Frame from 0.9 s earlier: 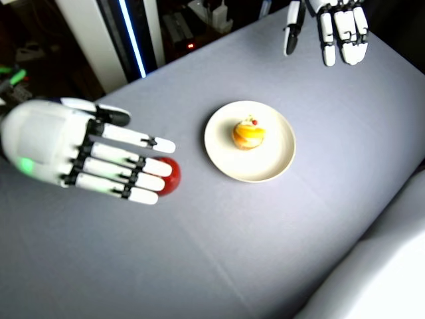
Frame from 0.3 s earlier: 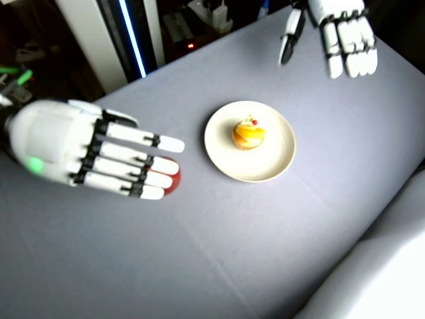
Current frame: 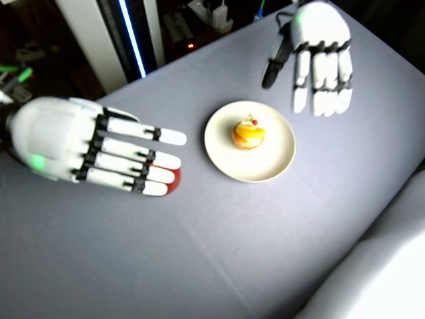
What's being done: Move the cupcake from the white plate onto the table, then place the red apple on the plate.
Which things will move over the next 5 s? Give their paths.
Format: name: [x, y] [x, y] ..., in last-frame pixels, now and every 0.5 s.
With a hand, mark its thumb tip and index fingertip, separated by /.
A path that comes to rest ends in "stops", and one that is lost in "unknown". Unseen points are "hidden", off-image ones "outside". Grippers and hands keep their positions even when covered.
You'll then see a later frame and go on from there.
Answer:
orange-topped cupcake: [248, 134] [248, 134] [250, 134] [285, 99] [299, 85] stops
red apple: [161, 175] [161, 175] [161, 175] [161, 175] [161, 175] [161, 175] [161, 175] hidden hidden [253, 132] hidden
left robot hand: [137, 122]/[185, 140] [147, 115]/[192, 131] [148, 117]/[194, 129] [149, 116]/[195, 128] [150, 126]/[198, 137] [150, 143]/[203, 152] [150, 159]/[208, 167] [169, 154]/[192, 163] [225, 117]/[247, 117] [247, 118]/[266, 119] [258, 119]/[284, 120]
right robot hand: [266, 86]/[297, 111] [240, 113]/[254, 157] [249, 122]/[256, 146] [285, 86]/[293, 112] [295, 70]/[313, 94] [288, 66]/[320, 85] [282, 63]/[328, 76] [284, 60]/[331, 67] [279, 53]/[331, 54] stops

